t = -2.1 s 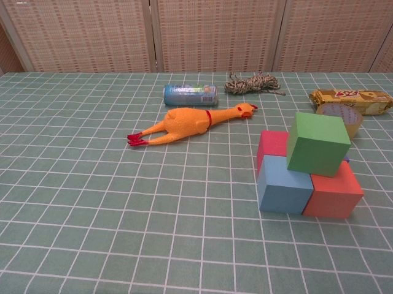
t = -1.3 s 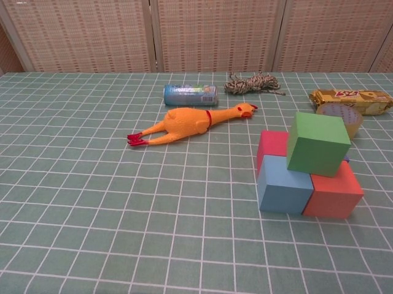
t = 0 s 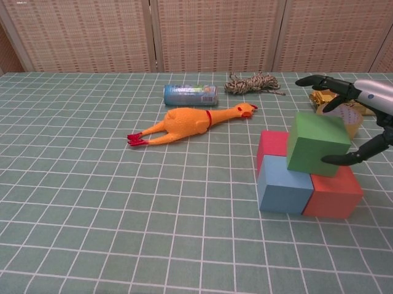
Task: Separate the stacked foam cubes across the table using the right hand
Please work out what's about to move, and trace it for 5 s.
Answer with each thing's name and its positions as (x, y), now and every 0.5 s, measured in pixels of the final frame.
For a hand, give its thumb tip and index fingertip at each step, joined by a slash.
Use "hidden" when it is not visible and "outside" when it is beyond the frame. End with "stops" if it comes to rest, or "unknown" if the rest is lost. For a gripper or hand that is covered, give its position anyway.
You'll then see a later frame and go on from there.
green foam cube: (317, 144) (325, 140) (366, 128) hidden hidden hidden hidden hidden hidden hidden hidden
orange-red foam cube: (332, 187) (332, 187) (332, 187) (332, 187) (332, 187) (332, 187) (332, 187) (331, 187) (327, 188) (324, 190) (323, 190)
crimson foam cube: (279, 156) (279, 156) (279, 156) (279, 156) (279, 156) (279, 156) (278, 155) (270, 155) (255, 153) (251, 153) (250, 153)
purple foam cube: (323, 157) (323, 157) (323, 157) (323, 157) (323, 157) (323, 157) (321, 157) (310, 156) (295, 156) (291, 156) (290, 156)
right robot hand: (321, 159)/(295, 83) (324, 152)/(306, 102) (367, 143)/(354, 100) outside outside outside (387, 197)/(359, 142) (362, 201)/(333, 153) (348, 204)/(316, 152) (351, 213)/(314, 146) (361, 233)/(317, 158)

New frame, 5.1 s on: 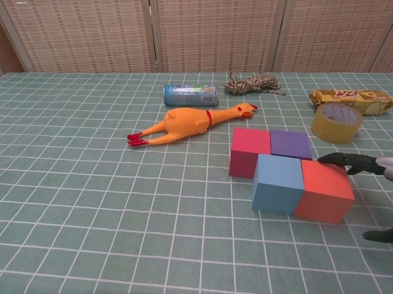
orange-red foam cube: (323, 190) (324, 193) (354, 184) (392, 183) hidden (392, 193) (392, 193) (392, 193) (392, 193) (392, 193) hidden
blue foam cube: (278, 183) (271, 186) (270, 186) (270, 186) (270, 186) (270, 186) (266, 184) (264, 184) (270, 190) (276, 189) (321, 211)
purple foam cube: (290, 156) (282, 157) stops
right robot hand: (362, 236)/(317, 160) (331, 219)/(309, 164) (341, 210)/(321, 156) outside outside (372, 205)/(308, 131) (351, 207)/(284, 147) (318, 207)/(249, 167) (298, 207)/(239, 174) (293, 210)/(249, 185) (342, 231)/(289, 201)

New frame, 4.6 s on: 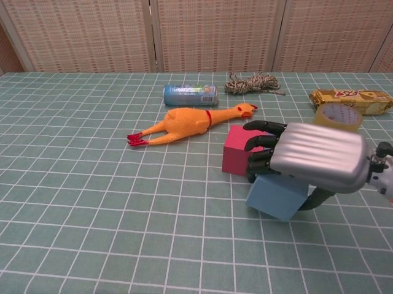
blue foam cube: (279, 188) (336, 219) (320, 211) (303, 204) (289, 200) stops
purple foam cube: (282, 157) (282, 157) (282, 157) (282, 157) (282, 157) (282, 157) (281, 155) (287, 151) (318, 134) (344, 125) (327, 140)
right robot hand: (296, 208)/(251, 182) (359, 239)/(303, 208) (342, 217)/(282, 170) (324, 193)/(266, 133) (305, 171)/(265, 108) (298, 172)/(264, 118) (296, 171)/(259, 125) (298, 166)/(267, 128) (316, 151)/(299, 111) (344, 139)/(327, 96) (331, 143)/(309, 85)

